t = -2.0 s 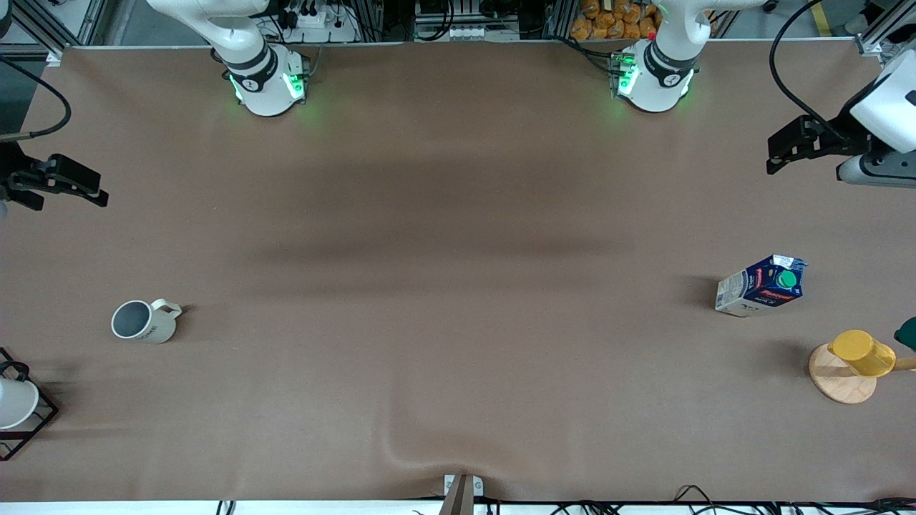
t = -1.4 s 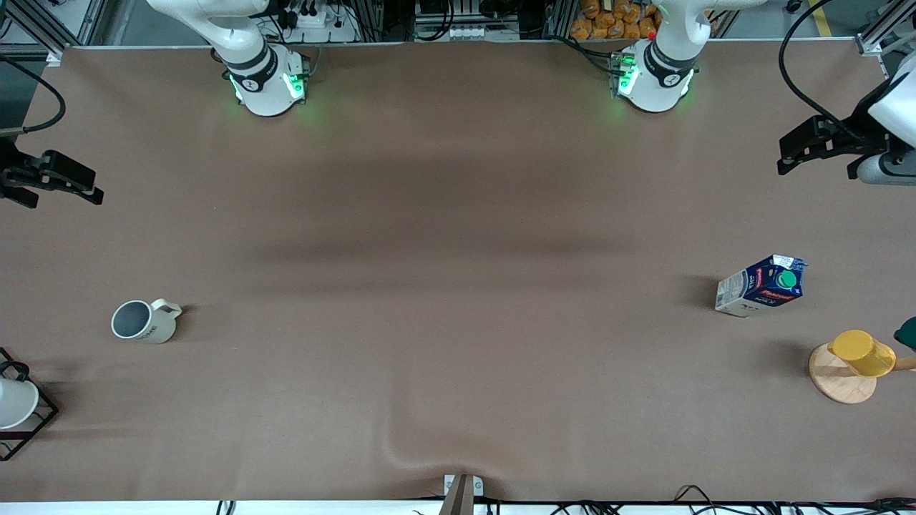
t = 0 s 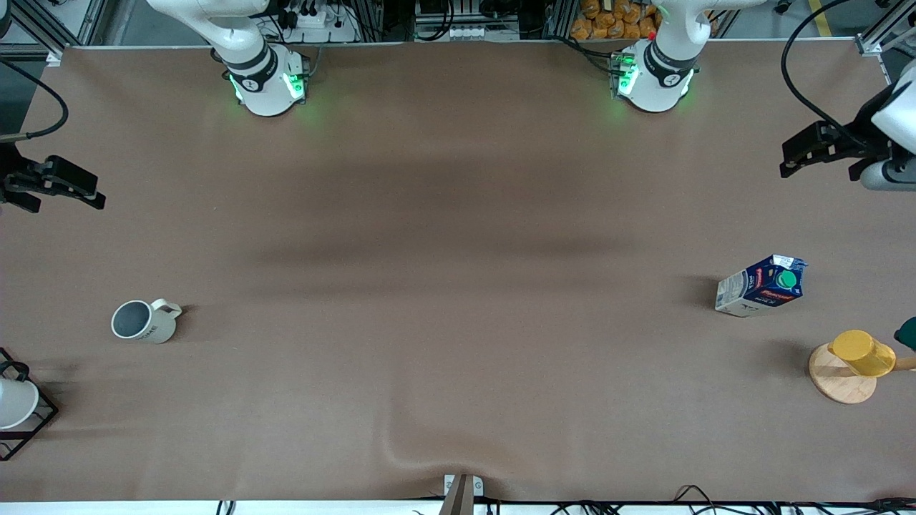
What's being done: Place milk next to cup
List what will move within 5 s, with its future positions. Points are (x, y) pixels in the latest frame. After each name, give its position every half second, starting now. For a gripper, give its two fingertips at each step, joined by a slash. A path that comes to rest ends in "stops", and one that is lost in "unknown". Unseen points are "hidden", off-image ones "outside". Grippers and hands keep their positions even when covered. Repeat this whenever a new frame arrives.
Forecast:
light grey mug: (145, 320) (145, 320) (145, 320) (145, 320) (145, 320) (145, 320) (145, 320) (145, 320) (147, 321) (170, 325) (256, 331)
robot's left gripper: (784, 174)/(847, 176) (801, 210)/(859, 207) (803, 248)/(857, 243) (797, 273)/(847, 267) (773, 284)/(819, 279) (770, 275)/(816, 270) (779, 277)/(826, 272) (764, 276)/(811, 277) (758, 275)/(803, 280) (754, 277)/(789, 280) (761, 277)/(783, 279)
robot's right gripper: (42, 207)/(102, 204) (41, 209)/(100, 206) (88, 221)/(145, 214) (112, 244)/(163, 239) (104, 288)/(154, 285) (92, 311)/(138, 305) (89, 327)/(131, 311) (94, 336)/(133, 317) (119, 333)/(135, 325) (146, 337)/(148, 336) (242, 346)/(243, 345)

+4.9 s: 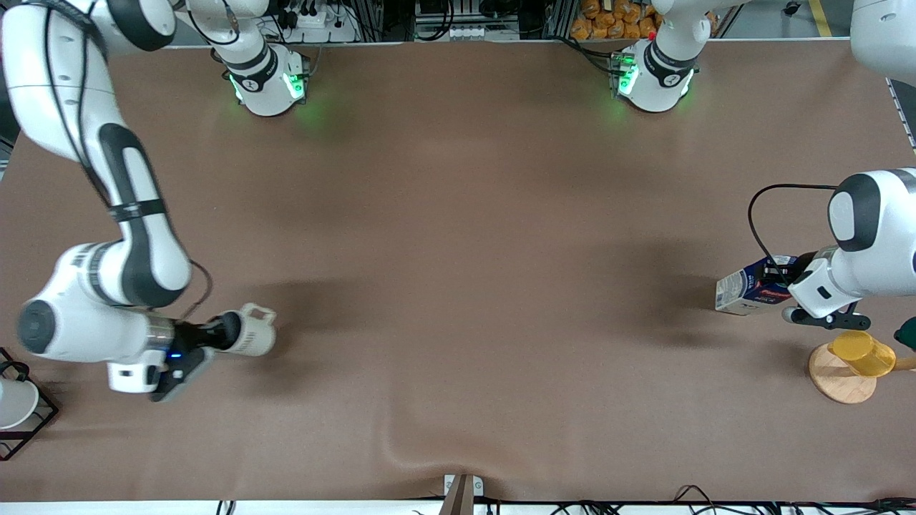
light grey mug: (245, 332) (344, 321) (413, 311) (446, 299) (466, 286) stops
blue and white milk carton: (760, 286) (774, 288) (759, 274) (741, 264) (722, 255) (678, 248) (597, 219) (501, 203) hidden hidden hidden
robot's left gripper: (760, 277)/(783, 279) (782, 278)/(803, 279) (771, 261)/(791, 260) (751, 255)/(771, 254) (728, 245)/(748, 245) (681, 238)/(701, 238) (597, 205)/(616, 205) (499, 189)/(517, 188) (471, 216)/(489, 213) (469, 226)/(487, 223) (463, 229)/(481, 227)
robot's right gripper: (228, 347)/(229, 346) (325, 332)/(326, 331) (397, 315)/(399, 314) (436, 295)/(438, 295) (448, 280)/(455, 279) (422, 284)/(457, 286) (306, 312)/(350, 315) (170, 295)/(219, 289) (86, 232)/(140, 223) (47, 200)/(104, 195) (47, 188)/(104, 187)

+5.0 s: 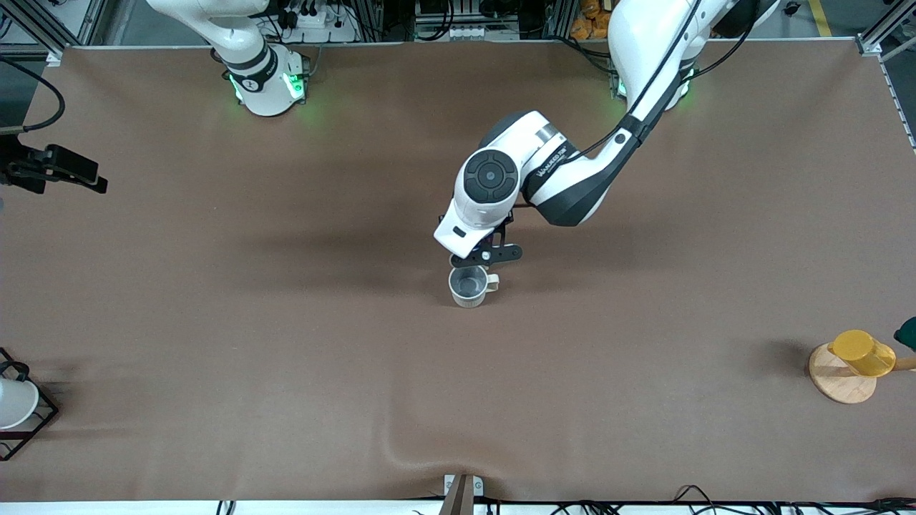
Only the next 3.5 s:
robot's left gripper: (463, 229)/(481, 227) (462, 231)/(483, 228) (453, 234)/(488, 229) (458, 230)/(502, 223) (555, 237)/(603, 220) (667, 228)/(719, 208) (767, 180)/(830, 174) (785, 176)/(849, 179)

